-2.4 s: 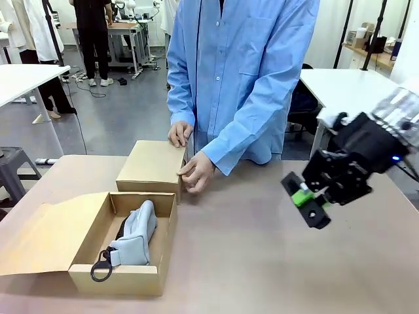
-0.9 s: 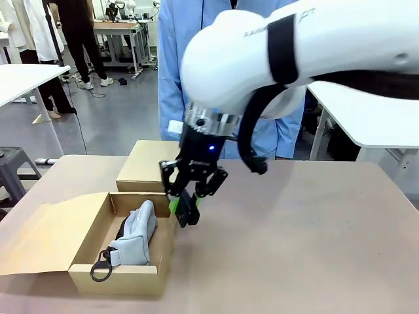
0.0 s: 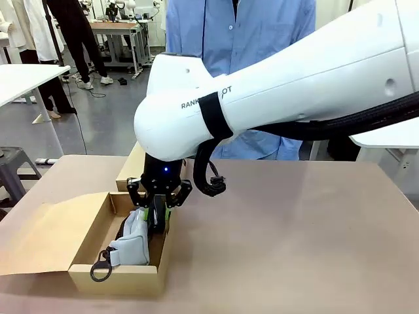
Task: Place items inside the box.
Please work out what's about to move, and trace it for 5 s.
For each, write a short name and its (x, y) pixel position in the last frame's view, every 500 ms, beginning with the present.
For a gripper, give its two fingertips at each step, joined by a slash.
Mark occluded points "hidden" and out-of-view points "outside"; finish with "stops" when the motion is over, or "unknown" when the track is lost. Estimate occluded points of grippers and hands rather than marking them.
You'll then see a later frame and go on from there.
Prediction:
black stapler: (157, 215) (155, 213) (158, 228) (160, 238) stops
robot's right gripper: (163, 218)/(146, 217) (162, 215)/(145, 214) (169, 213)/(137, 210) (171, 212)/(135, 208) (180, 200)/(144, 194) (292, 165)/(268, 143) (399, 210)/(412, 177) (410, 227)/outside (413, 224)/outside stops

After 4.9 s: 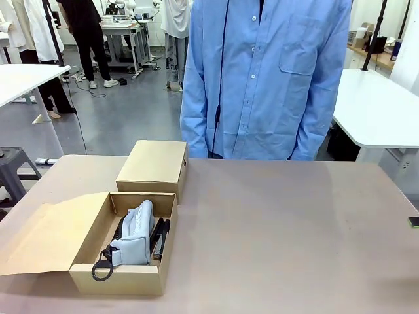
black-handled scissors: (109, 254) (109, 254) (109, 254) (109, 254) (109, 254) (109, 254) (109, 254) (109, 254) (109, 254) (109, 254) (117, 256)
robot's left gripper: outside outside/(19, 141) outside/(22, 147) outside/(22, 147) outside/(21, 146) (26, 167)/(44, 144) (27, 193)/(36, 175) (28, 195)/(37, 177) (19, 220)/(33, 200) (29, 228)/(42, 208) (41, 232)/(57, 212)

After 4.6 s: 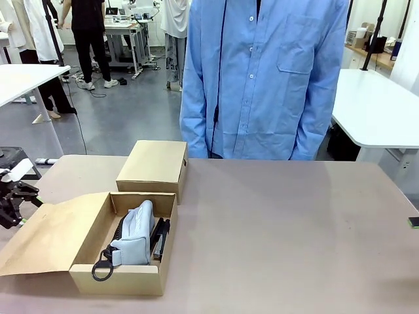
black stapler: (160, 238) (170, 240) (174, 241) (174, 241) (174, 241) (174, 241) (174, 241) (174, 241) (174, 241) (174, 241) hidden
cardboard box with hinged lid: (96, 241) (100, 242) (110, 243) (124, 244) (139, 245) (140, 242) stops
light blue fabric pouch: (135, 236) (144, 238) (148, 239) stops
black-handled scissors: (109, 254) (119, 257) (123, 258) stops
robot's left gripper: (33, 229)/(46, 209) (42, 230)/(59, 210) (31, 222)/(55, 199) (27, 204)/(57, 173) (73, 249)/(109, 216) (89, 218)/(111, 188) (97, 194)/(118, 170) (134, 208)/(146, 181) (133, 231)/(151, 201) (135, 227)/(152, 196) (142, 241)/(159, 211)

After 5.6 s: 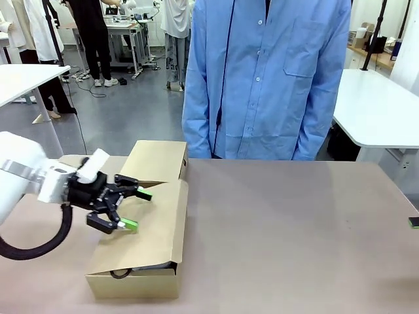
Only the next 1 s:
robot's left gripper: (140, 227)/(153, 198) (67, 208)/(91, 195) (11, 178)/(37, 195)

